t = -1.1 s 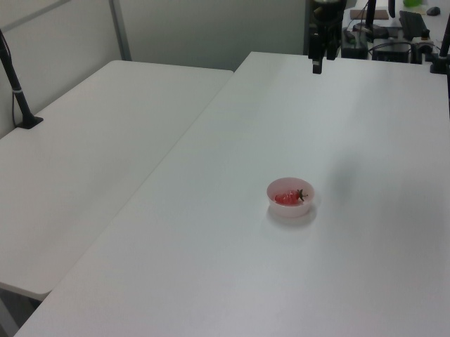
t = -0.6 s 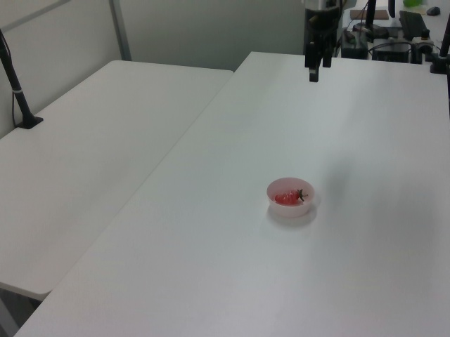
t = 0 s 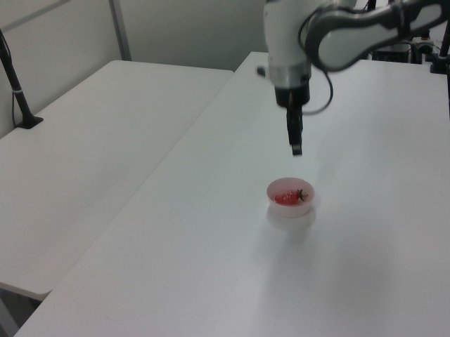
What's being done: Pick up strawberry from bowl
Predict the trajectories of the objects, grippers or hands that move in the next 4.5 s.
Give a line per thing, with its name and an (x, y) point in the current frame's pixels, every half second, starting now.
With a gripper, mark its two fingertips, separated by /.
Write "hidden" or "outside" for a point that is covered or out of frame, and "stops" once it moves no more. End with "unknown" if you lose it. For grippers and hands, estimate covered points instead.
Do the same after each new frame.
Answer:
red strawberry: (290, 198) (290, 198) (290, 198) (289, 198) (290, 198) (285, 191) (283, 162) (291, 129) (292, 118) (290, 109)
gripper: (298, 134)/(297, 154) (287, 170)/(294, 191) (285, 184)/(292, 204) (287, 189)/(295, 208) (288, 195)/(295, 209) (287, 196)/(292, 206) (275, 155)/(278, 165) (298, 128)/(296, 138) (296, 118)/(290, 134) (325, 54)/(313, 67)

